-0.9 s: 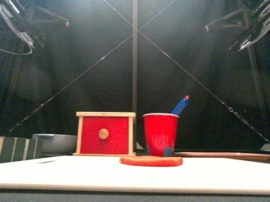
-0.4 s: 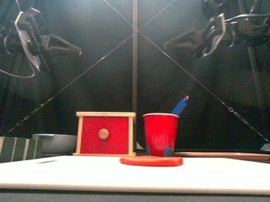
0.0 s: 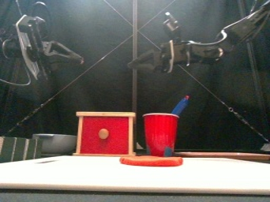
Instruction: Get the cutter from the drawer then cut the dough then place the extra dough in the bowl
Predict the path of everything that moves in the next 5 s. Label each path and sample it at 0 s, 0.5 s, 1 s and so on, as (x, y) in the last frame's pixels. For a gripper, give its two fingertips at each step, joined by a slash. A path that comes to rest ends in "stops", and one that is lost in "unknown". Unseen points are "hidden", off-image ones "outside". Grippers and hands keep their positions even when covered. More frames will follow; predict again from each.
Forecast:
red drawer with wooden knob: (105, 135) (105, 135) (105, 135) (105, 135) (105, 135) (105, 135) (105, 135) (104, 135) (103, 134) (100, 133) (98, 133)
left gripper: (83, 60)/(81, 63) (86, 77)/(85, 80) (105, 101)/(103, 104) (111, 102)/(104, 114) (112, 110)/(103, 126) (109, 124)/(100, 140) (111, 129)/(101, 143) (110, 130)/(101, 141) (107, 129)/(100, 139) (105, 127)/(97, 139) (104, 128)/(96, 139)
right gripper: (128, 65)/(130, 67) (100, 94)/(101, 97) (97, 112)/(99, 114) (97, 112)/(98, 114) stops

